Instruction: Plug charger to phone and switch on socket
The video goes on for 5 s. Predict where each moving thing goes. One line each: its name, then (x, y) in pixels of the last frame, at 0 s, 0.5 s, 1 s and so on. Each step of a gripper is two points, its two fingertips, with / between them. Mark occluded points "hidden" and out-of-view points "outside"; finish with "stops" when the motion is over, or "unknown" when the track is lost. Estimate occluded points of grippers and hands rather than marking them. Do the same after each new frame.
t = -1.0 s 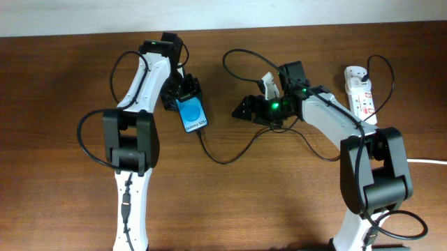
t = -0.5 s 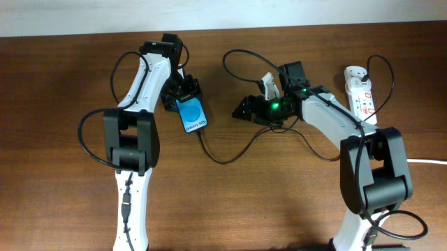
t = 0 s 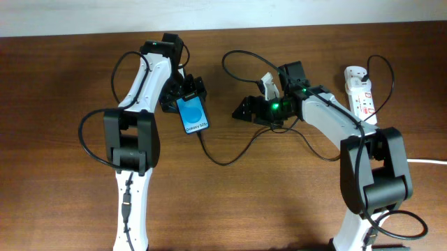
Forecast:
robot's left gripper: (178, 112)/(204, 100) (154, 61)/(184, 47) (134, 39)/(170, 25) stops
robot's right gripper: (234, 116)/(254, 121) (253, 80)/(279, 80) (411, 81)/(442, 103) (408, 88)/(433, 111) (440, 68)/outside (383, 80)/(404, 99) (369, 91)/(392, 106) (367, 94)/(391, 108) (365, 96)/(390, 109) (368, 92)/(391, 107) (366, 95)/(390, 110)

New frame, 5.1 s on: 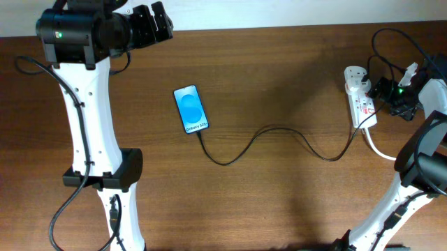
robot's left gripper: (135, 39)/(171, 25) (135, 39)/(171, 25) (135, 39)/(171, 25) (135, 39)/(171, 25) (135, 39)/(171, 25) (135, 39)/(171, 25) (135, 39)/(171, 25) (128, 41)/(165, 28) (116, 80)/(157, 85) (108, 146)/(150, 149) (116, 158)/(154, 161)
robot's right gripper: (366, 95)/(390, 110) outside (372, 29)/(424, 25) (326, 36)/(378, 16) (332, 82)/(385, 65) (309, 148)/(349, 137) (304, 156)/(340, 146) stops

